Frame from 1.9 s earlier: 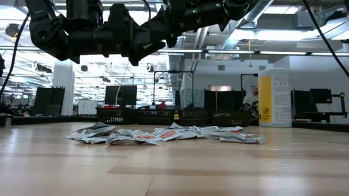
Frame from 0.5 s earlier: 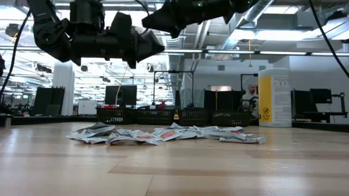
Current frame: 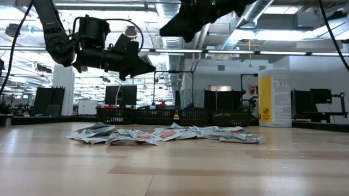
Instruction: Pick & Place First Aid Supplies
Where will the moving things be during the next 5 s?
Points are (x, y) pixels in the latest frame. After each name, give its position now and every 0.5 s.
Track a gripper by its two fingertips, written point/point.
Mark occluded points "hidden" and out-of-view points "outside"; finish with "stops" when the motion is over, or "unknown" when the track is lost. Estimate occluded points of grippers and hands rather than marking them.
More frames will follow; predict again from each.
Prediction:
small grey-white sachet: (146, 62) (137, 76) (131, 83) hidden hidden hidden hidden hidden hidden hidden hidden
robot's left gripper: (156, 70)/(156, 70) (145, 82)/(146, 82) (132, 91)/(132, 90) (131, 91)/(134, 90) (139, 89)/(142, 88) (158, 76)/(157, 72) (155, 66)/(151, 61) (139, 98)/(134, 93) (122, 110)/(116, 105) (99, 65)/(88, 56) (92, 89)/(82, 83)
robot's right gripper: (161, 32)/(160, 34) (194, 61)/(194, 63) (213, 77)/(213, 79) (212, 77)/(213, 78) (212, 76)/(212, 77) (201, 77)/(202, 78) (186, 98)/(186, 98) (184, 100)/(185, 100) (185, 101)/(186, 102) (184, 100)/(184, 100) (176, 90)/(176, 90)

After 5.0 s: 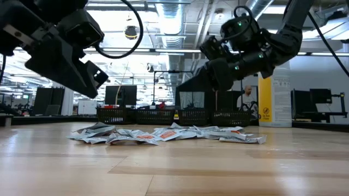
white packet with blue label: (97, 128) (97, 128) (97, 128) (97, 128) (100, 130) (101, 130) (101, 130) (101, 130) (101, 129) (101, 129) (105, 127)
robot's left gripper: (92, 89)/(82, 83) (94, 111)/(87, 109) (93, 112)/(87, 108) (93, 123)/(90, 121) (96, 127)/(94, 126) (98, 126)/(96, 125) (99, 125)/(97, 124) (100, 125)/(99, 124) (100, 125)/(99, 124) (101, 124)/(99, 123) (103, 122)/(102, 121)
robot's right gripper: (176, 90)/(176, 90) (165, 82)/(164, 81) (162, 67)/(159, 64) (161, 59)/(157, 57) (147, 98)/(145, 94) (122, 118)/(120, 113) (119, 122)/(116, 117) (113, 121)/(111, 115) (112, 127)/(110, 122) (116, 129)/(113, 123) (111, 120)/(110, 114)

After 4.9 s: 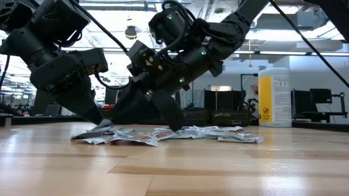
white packet with blue label: (104, 126) (106, 129) (106, 130) (107, 130) (108, 130) (110, 130) (112, 130) (111, 123) (106, 107) (124, 57) (124, 59)
robot's left gripper: (103, 122)/(102, 121) (103, 122)/(102, 120) (97, 126)/(95, 125) (96, 111)/(93, 109) (100, 133)/(100, 134) (101, 134)/(101, 134) (103, 133)/(102, 134) (104, 131)/(103, 131) (89, 109)/(86, 106) (83, 110)/(79, 108) (91, 106)/(88, 104)
robot's right gripper: (112, 122)/(110, 115) (114, 122)/(114, 121) (117, 127)/(115, 124) (117, 128)/(114, 122) (115, 126)/(112, 120) (122, 135)/(118, 128) (121, 130)/(119, 126) (119, 125)/(119, 125) (114, 96)/(114, 96) (130, 50)/(130, 50) (130, 50)/(130, 50)

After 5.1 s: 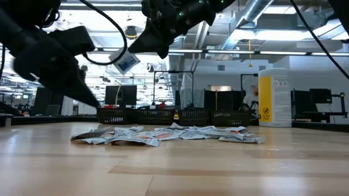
white packet with blue label: (124, 60) (156, 48) (169, 37) (165, 41) (161, 55) (160, 58) (160, 58) (160, 59) (160, 60) (142, 79) (130, 87)
robot's left gripper: (97, 102)/(95, 101) (139, 67)/(140, 66) (150, 59)/(149, 55) (159, 65)/(155, 57) (163, 63)/(163, 58) (164, 61)/(163, 56) (163, 59)/(163, 58) (163, 58)/(163, 58) (163, 60)/(163, 60) (145, 83)/(146, 83) (126, 89)/(126, 89)
robot's right gripper: (131, 52)/(131, 52) (159, 39)/(159, 39) (177, 36)/(177, 36) (170, 41)/(170, 41) (167, 52)/(167, 52) (167, 52)/(167, 52) (167, 52)/(167, 52) (166, 50)/(167, 53) (167, 51)/(167, 56) (168, 56)/(169, 61) (169, 57)/(169, 61)

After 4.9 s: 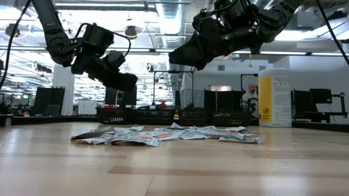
robot's left gripper: (126, 88)/(127, 88) (125, 90)/(127, 91) (124, 94)/(127, 95) (146, 101)/(146, 100) (140, 105)/(138, 104) (128, 96)/(123, 93) (110, 97)/(102, 93) (103, 103)/(95, 99) (103, 118)/(94, 115) (104, 122)/(95, 120) (102, 133)/(95, 131)
robot's right gripper: (169, 57)/(169, 61) (169, 57)/(169, 61) (169, 57)/(169, 61) (171, 63)/(171, 66) (171, 64)/(171, 67) (185, 87)/(183, 88) stops

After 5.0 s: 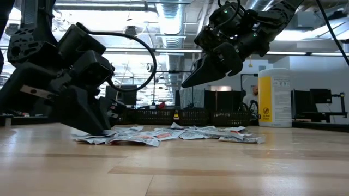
white packet with dark print: (92, 136) (98, 134) (103, 114) (120, 96) (138, 101) (140, 85) (136, 59) (129, 71) (122, 93) (121, 99) hidden
robot's left gripper: (102, 133)/(95, 131) (99, 133)/(99, 133) (106, 98)/(105, 98) (124, 90)/(124, 89) (144, 99)/(144, 99) (144, 90)/(144, 90) (138, 55)/(138, 55) (126, 71)/(126, 71) (121, 94)/(122, 94) (120, 101)/(121, 101) (120, 101)/(122, 101)
robot's right gripper: (184, 86)/(182, 86) (184, 86)/(182, 86) (184, 86)/(182, 86) (184, 86)/(182, 86) (184, 86)/(182, 86) (184, 86)/(182, 86) (184, 85)/(182, 86) (184, 85)/(182, 86) (184, 86)/(182, 86) (177, 80)/(178, 80) (178, 80)/(178, 80)

